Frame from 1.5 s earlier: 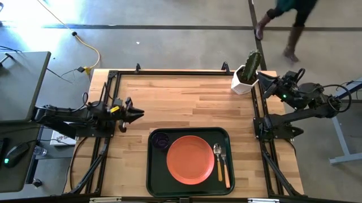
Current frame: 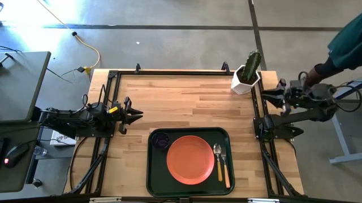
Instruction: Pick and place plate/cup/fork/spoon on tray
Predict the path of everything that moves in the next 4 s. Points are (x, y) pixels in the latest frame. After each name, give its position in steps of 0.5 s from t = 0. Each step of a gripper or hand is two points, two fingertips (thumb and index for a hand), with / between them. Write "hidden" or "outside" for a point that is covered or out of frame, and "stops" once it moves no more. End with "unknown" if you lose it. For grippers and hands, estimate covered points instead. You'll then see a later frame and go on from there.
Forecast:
human hand: (309, 88)/(304, 91) (319, 76)/(314, 81) (328, 76)/(323, 82) (331, 126)/(326, 131) outside outside outside outside (12, 155)/(24, 156)
robot's right gripper: (261, 95)/(260, 92) (257, 115)/(255, 111) (234, 128)/(233, 125) (230, 130)/(229, 127) stops

